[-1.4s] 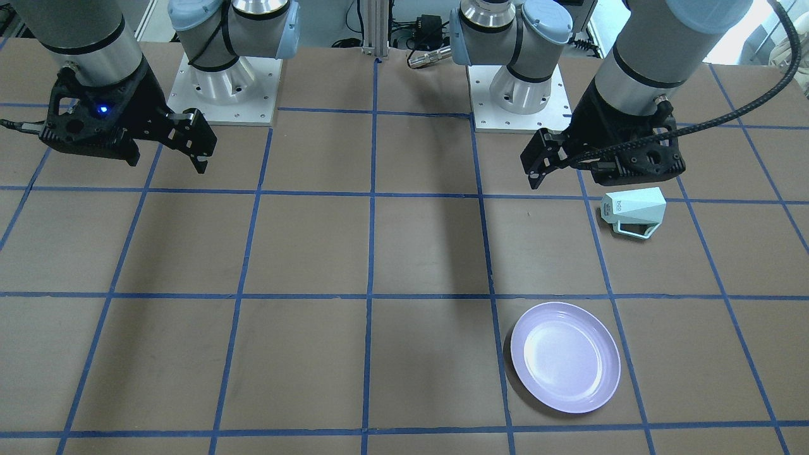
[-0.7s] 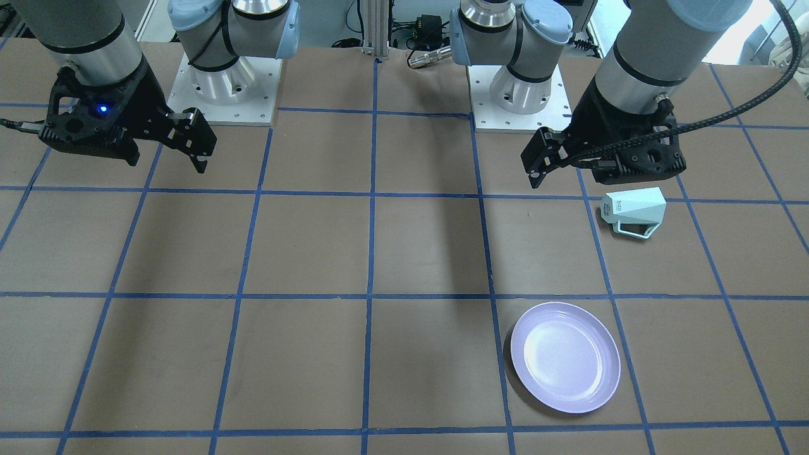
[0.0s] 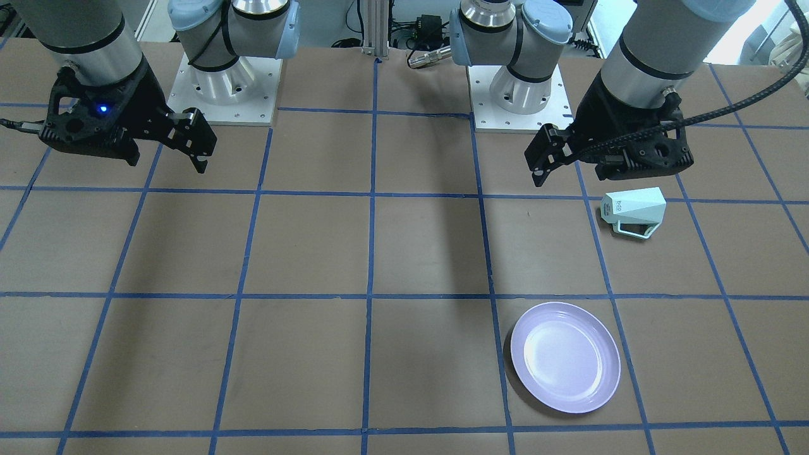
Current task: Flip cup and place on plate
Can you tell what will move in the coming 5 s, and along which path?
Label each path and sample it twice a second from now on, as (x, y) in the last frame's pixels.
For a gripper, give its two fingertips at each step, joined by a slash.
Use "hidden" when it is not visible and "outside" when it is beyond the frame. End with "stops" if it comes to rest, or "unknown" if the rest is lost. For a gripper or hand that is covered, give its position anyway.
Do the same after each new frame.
robot's left gripper: (595, 177)/(537, 183) (599, 177)/(542, 183) (616, 177)/(558, 185) (673, 177)/(619, 188) (725, 173)/(675, 181) (753, 176)/(709, 177) (742, 179)/(710, 177) (718, 192)/(693, 187) (696, 203)/(676, 197) (670, 207)/(654, 201) (660, 206)/(645, 201)

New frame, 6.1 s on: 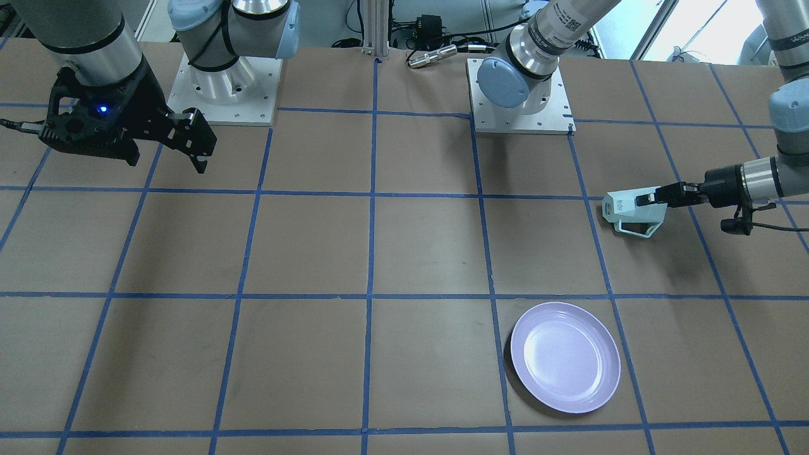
mint green faceted cup: (635, 209) (650, 205) (662, 203) (673, 203) (688, 213) (705, 224) (692, 254) (668, 282) (636, 307) (604, 332) (583, 347)
robot's left gripper: (644, 204)/(636, 202) (649, 202)/(644, 201) (658, 202)/(657, 203) (669, 206)/(667, 207) (692, 211)/(688, 213) (692, 226)/(687, 227) (680, 246)/(674, 248) (651, 282)/(645, 283) (628, 319)/(622, 320) (599, 343)/(593, 344) (567, 348)/(562, 349)

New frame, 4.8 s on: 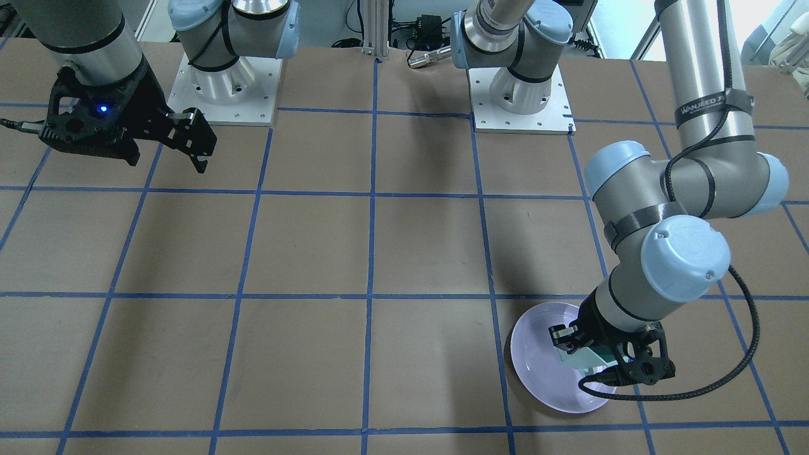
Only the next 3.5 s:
robot's left gripper: (576, 347)/(570, 348) (564, 347)/(557, 348) (587, 337)/(546, 344) (605, 319)/(553, 326) (612, 272)/(556, 278) (613, 222)/(555, 227) (594, 210)/(535, 213) (589, 210)/(530, 214)

